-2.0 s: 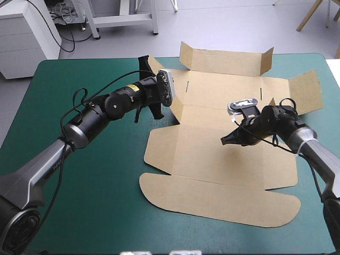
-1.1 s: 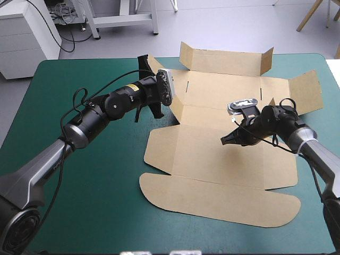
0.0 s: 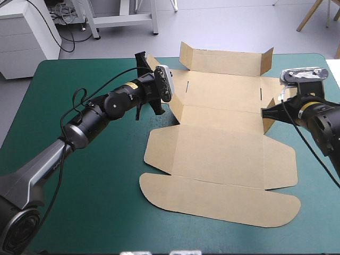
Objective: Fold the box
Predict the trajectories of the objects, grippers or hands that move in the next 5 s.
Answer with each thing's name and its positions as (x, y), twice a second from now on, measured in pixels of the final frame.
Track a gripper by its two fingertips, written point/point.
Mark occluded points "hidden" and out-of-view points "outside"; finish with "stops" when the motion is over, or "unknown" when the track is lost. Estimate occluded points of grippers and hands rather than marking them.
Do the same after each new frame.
brown cardboard box: (224, 137) (224, 137) (224, 137) (224, 137) (224, 137) (224, 137) (225, 137) (222, 140) (203, 151) (190, 158) (175, 161)
left gripper: (163, 80)/(175, 117) (162, 80)/(176, 117) (162, 80)/(176, 117) (161, 80)/(176, 117) (161, 80)/(176, 117) (161, 80)/(176, 117) (161, 80)/(176, 117) (158, 76)/(174, 113) (140, 60)/(159, 95) (114, 58)/(119, 95) (85, 90)/(94, 123)
right gripper: (275, 112)/(293, 112) (275, 123)/(306, 121) (266, 115)/(300, 115) (269, 108)/(302, 109) (262, 111)/(289, 113) (260, 117)/(281, 118) (267, 118)/(270, 118) (261, 117)/(264, 117) (233, 113)/(236, 111) (216, 116)/(218, 114) (194, 118)/(195, 116)

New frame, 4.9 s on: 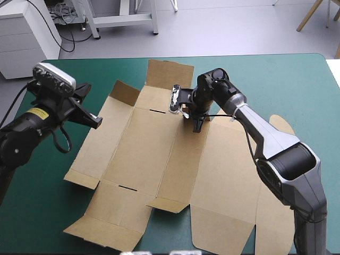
brown cardboard box: (176, 161) (171, 163) (165, 165) (161, 167) stops
left gripper: (89, 85)/(98, 119) (64, 112)/(79, 144) (39, 140)/(60, 168) (23, 157)/(48, 184) (27, 152)/(49, 177) (41, 135)/(54, 157) (52, 120)/(58, 139) (54, 123)/(59, 136) (52, 129)/(57, 136) (64, 140)/(65, 146) (84, 153)/(71, 157)
right gripper: (196, 118)/(197, 115) (186, 119)/(187, 117) (176, 121)/(176, 118) (169, 122)/(170, 114) (176, 123)/(183, 105) (202, 127)/(218, 109) (227, 134)/(250, 116) (242, 161)/(258, 141) (256, 188)/(267, 164) (265, 203)/(272, 172) (268, 205)/(276, 172)

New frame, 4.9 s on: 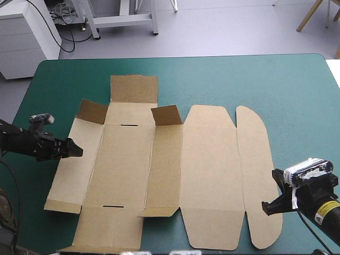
brown cardboard box: (161, 168) (163, 168) (163, 168) (164, 167) (163, 163) (166, 160) (178, 167) (179, 172) (179, 174) stops
left gripper: (82, 152)/(70, 157) (97, 160)/(80, 164) (93, 161)/(78, 164) (86, 162)/(81, 162) (89, 147)/(84, 147) (117, 111)/(113, 107) (148, 106)/(147, 103) (154, 108)/(154, 104) (156, 111)/(156, 108) (156, 115)/(156, 112) (156, 119)/(156, 116)
right gripper: (268, 205)/(276, 172) (270, 205)/(278, 171) (270, 205)/(278, 171) (270, 204)/(278, 170) (270, 203)/(279, 169) (270, 203)/(279, 169) (270, 203)/(279, 169) (270, 203)/(279, 170) (271, 182)/(285, 158) (273, 156)/(291, 144) (274, 129)/(297, 130)

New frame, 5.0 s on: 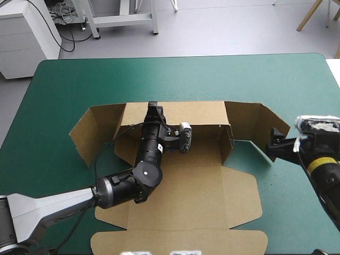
brown cardboard box: (180, 176) (180, 177) (180, 177) (179, 177) (176, 178) (174, 179) (172, 179) (171, 179) (171, 179) (173, 177) (176, 174)
left gripper: (156, 119)/(156, 116) (157, 120)/(157, 117) (157, 121)/(157, 118) (157, 121)/(157, 118) (157, 121)/(157, 118) (157, 121)/(157, 118) (157, 121)/(157, 118) (157, 121)/(157, 118) (157, 121)/(157, 118) (158, 124)/(158, 114) (161, 128)/(161, 108)
right gripper: (274, 130)/(297, 131) (265, 105)/(291, 106) (254, 94)/(283, 95) (245, 108)/(271, 110) (238, 126)/(257, 128) (232, 143)/(243, 146) (218, 150)/(223, 154) (204, 146)/(217, 143) (203, 147)/(222, 140) (210, 143)/(226, 138) (218, 138)/(229, 135)

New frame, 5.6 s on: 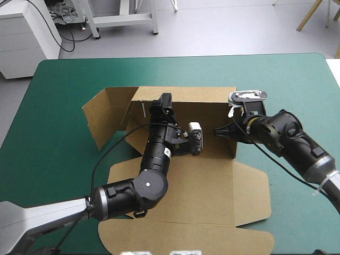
brown cardboard box: (180, 171) (182, 169) (185, 168) (185, 166) (186, 152) (186, 151) (186, 151) stops
left gripper: (164, 133)/(164, 100) (158, 133)/(141, 89) (126, 108)/(93, 67) (45, 82)/(23, 77) (23, 107)/(25, 93) (22, 107)/(25, 93) stops
right gripper: (228, 131)/(232, 131) (231, 125)/(235, 125) (233, 120)/(237, 120) (235, 112)/(239, 112) (228, 98)/(231, 98) (227, 94)/(239, 93) (227, 90)/(246, 89) (226, 86)/(254, 85) (215, 102)/(241, 101) (216, 108)/(241, 106) (224, 105)/(234, 104)

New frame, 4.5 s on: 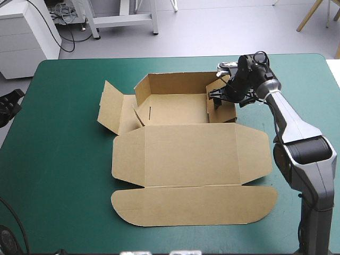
brown cardboard box: (186, 150) (189, 150) (186, 144) (181, 134) (176, 124) (165, 126) (195, 126) (198, 129) (200, 131) (203, 133) (206, 135)
left gripper: (21, 107)/(23, 92) (20, 108)/(24, 94) (25, 109)/(28, 97) (33, 111)/(34, 102) (41, 112)/(40, 107) (46, 122)/(45, 118) (112, 105)/(111, 101) (133, 105)/(133, 101) (137, 103)/(136, 99) (140, 101)/(139, 96) (143, 99)/(142, 94)
right gripper: (216, 108)/(241, 106) (224, 105)/(234, 104) (231, 97)/(234, 96) (236, 85)/(240, 84) (241, 73)/(246, 72) (233, 73)/(237, 72) (235, 73)/(240, 72) (229, 77)/(234, 76) (228, 76)/(232, 75) (226, 75)/(230, 74) (224, 74)/(228, 73)

